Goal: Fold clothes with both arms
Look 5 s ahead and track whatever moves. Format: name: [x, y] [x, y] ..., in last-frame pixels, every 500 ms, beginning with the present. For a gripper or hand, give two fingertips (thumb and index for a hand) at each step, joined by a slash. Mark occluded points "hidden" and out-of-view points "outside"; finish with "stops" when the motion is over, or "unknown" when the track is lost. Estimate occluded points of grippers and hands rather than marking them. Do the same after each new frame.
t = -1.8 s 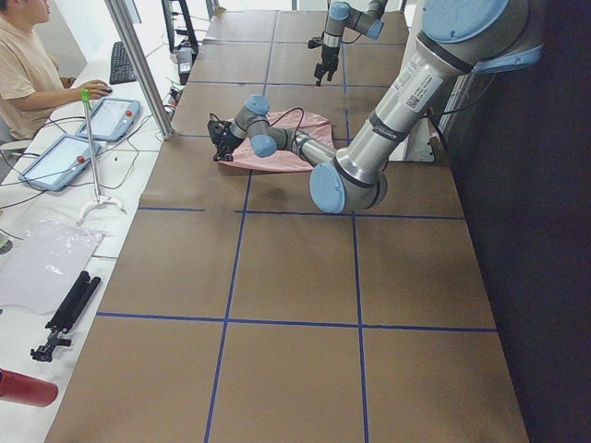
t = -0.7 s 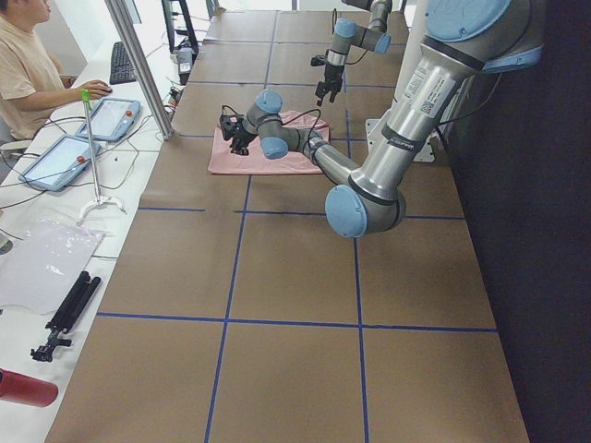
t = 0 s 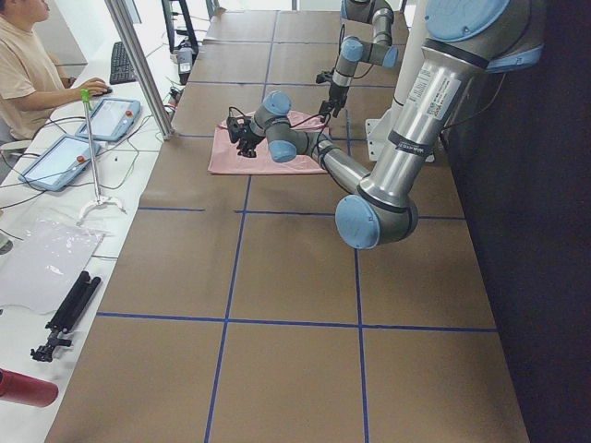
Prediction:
human hand on the right: [103, 87]/[112, 90] [80, 67]/[83, 66] [56, 47]/[55, 43] [64, 56]/[66, 54] [78, 70]/[86, 70] [60, 39]/[67, 35] [58, 31]/[64, 26] [77, 54]/[84, 53] [96, 78]/[104, 79] [103, 87]/[112, 90] [103, 87]/[112, 90]
robot's left gripper: [240, 155]/[239, 150] [242, 154]/[241, 148] [243, 154]/[242, 148] [244, 153]/[243, 147] [245, 153]/[243, 147] [245, 153]/[243, 147] [245, 152]/[243, 147] [245, 152]/[244, 146] [252, 151]/[250, 145] [296, 158]/[292, 150] [324, 167]/[319, 160]
robot's right gripper: [323, 124]/[334, 119] [322, 126]/[332, 120] [320, 126]/[330, 121] [319, 127]/[329, 121] stops

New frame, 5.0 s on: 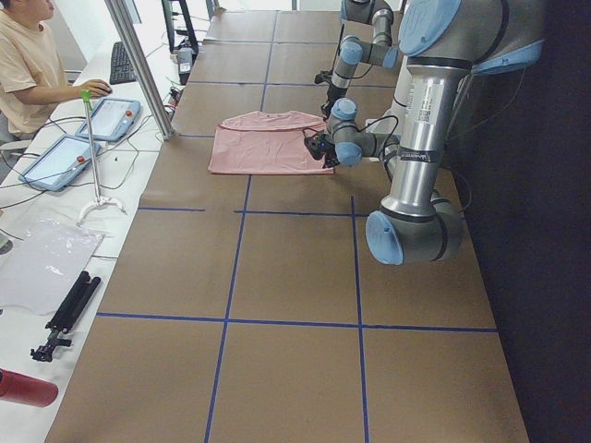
pink shirt: [272, 144] [272, 144] [272, 144] [272, 144] [272, 143] [280, 140] [288, 138] [283, 140] [278, 142] [274, 144] [273, 142]
robot's left gripper: [325, 168]/[320, 160] [331, 172]/[326, 164] [333, 174]/[328, 167] [332, 173]/[329, 168] [331, 166]/[331, 166] [344, 137]/[344, 136] [332, 122]/[332, 122] [295, 134]/[295, 134] [272, 141]/[272, 141] [241, 158]/[241, 158] [234, 173]/[232, 164]
robot's right gripper: [326, 122]/[326, 122] [326, 122]/[326, 122] [326, 122]/[326, 122] [326, 122]/[326, 122] [325, 121]/[325, 121] [341, 106]/[341, 105] [322, 93]/[322, 93] [285, 98]/[285, 98] [267, 106]/[267, 106] [248, 119]/[250, 118] [230, 110]/[240, 103]

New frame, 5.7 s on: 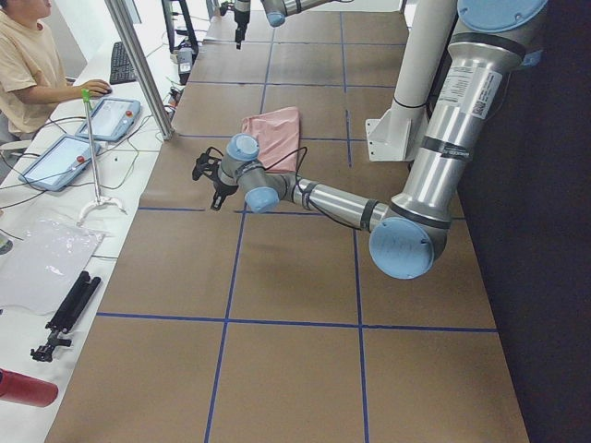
human hand on the right: [103, 87]/[112, 90] [104, 87]/[112, 90] [104, 87]/[112, 90] [104, 87]/[113, 90] [104, 87]/[113, 90] [104, 87]/[113, 90] [96, 83]/[104, 86] [84, 77]/[92, 81] [74, 73]/[82, 79] [74, 82]/[81, 87] [75, 90]/[80, 95]
human hand on the left: outside outside outside outside outside outside outside outside [68, 76]/[76, 72] [68, 81]/[75, 80] [67, 86]/[73, 88]
robot's left gripper: [213, 210]/[218, 201] [187, 253]/[197, 242] [228, 287]/[240, 264] [273, 300]/[284, 270] [264, 296]/[276, 266] [262, 304]/[274, 274] [265, 303]/[276, 272] [263, 298]/[274, 267] [262, 295]/[273, 264] [260, 292]/[271, 261] [255, 294]/[267, 263]
robot's right gripper: [240, 50]/[243, 41] [252, 9]/[253, 1] [280, 3]/outside [287, 12]/[286, 4] [290, 14]/[289, 7] [292, 14]/[290, 7] [296, 12]/[294, 5] stops

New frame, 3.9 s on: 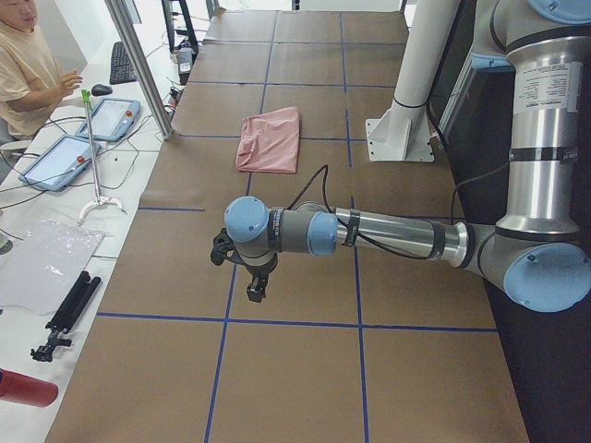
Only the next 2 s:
reacher stick with green tip: [95, 164] [94, 163] [93, 163] [79, 144] [64, 121]
human hand on the right: [74, 72]/[82, 78] [74, 80]/[81, 85] [75, 89]/[81, 93] [73, 89]/[79, 94] [70, 87]/[77, 92]
human hand on the left: [68, 75]/[77, 71] [68, 80]/[75, 79] [68, 85]/[73, 87] [64, 84]/[70, 87] [61, 81]/[67, 84]
robot's left gripper: [262, 295]/[273, 264] [260, 292]/[271, 261] [257, 293]/[268, 262] [245, 293]/[257, 262] [243, 293]/[255, 263]

